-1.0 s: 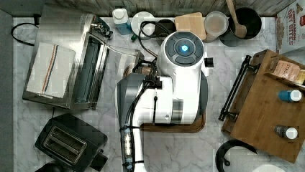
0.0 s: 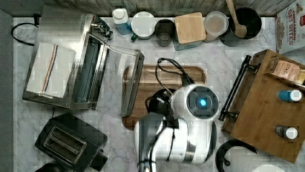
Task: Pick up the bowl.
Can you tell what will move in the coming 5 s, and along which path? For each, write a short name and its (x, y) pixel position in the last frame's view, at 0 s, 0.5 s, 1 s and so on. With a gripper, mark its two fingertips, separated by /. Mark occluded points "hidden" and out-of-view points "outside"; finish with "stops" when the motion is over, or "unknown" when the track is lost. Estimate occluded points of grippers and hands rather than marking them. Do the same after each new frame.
small black bowl: (168, 107) (168, 107) (168, 107) (168, 107) (168, 107) (168, 107) (168, 107) (169, 107) (173, 105) (174, 107) (168, 94)
gripper: (178, 107)/(175, 104) (194, 133)/(185, 118) (200, 135)/(189, 116) (193, 144)/(183, 126) (191, 137)/(181, 119) (193, 133)/(182, 117) (189, 136)/(178, 120) (186, 130)/(181, 123) (189, 125)/(187, 122) (191, 130)/(189, 126) (195, 109)/(192, 105)

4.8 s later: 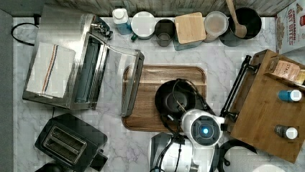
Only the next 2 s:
small black bowl: (175, 100) (157, 84) (144, 78) (141, 86) (142, 90)
gripper: (194, 119)/(191, 116) (188, 97)/(184, 95) (173, 85)/(169, 84) (172, 93)/(168, 92) (173, 96)/(169, 95)

